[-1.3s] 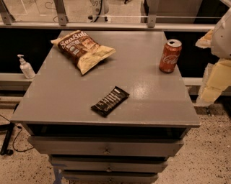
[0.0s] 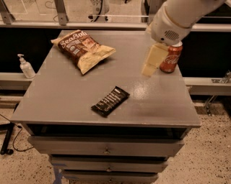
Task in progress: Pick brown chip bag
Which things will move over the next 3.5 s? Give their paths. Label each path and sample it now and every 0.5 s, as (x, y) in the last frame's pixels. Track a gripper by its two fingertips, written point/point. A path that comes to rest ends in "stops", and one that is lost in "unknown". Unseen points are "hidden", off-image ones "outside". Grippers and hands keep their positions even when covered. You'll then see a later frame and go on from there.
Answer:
brown chip bag: (82, 51) (82, 51) (82, 51) (82, 51) (82, 51) (79, 51) (78, 48) (77, 45)
robot gripper with yellow fingers: (146, 77)/(144, 71) (122, 69)/(122, 62) (107, 65)/(108, 59) (95, 64)/(98, 58) (83, 63)/(88, 56) (80, 58)/(84, 54) (79, 51)/(83, 49) (79, 43)/(82, 42)

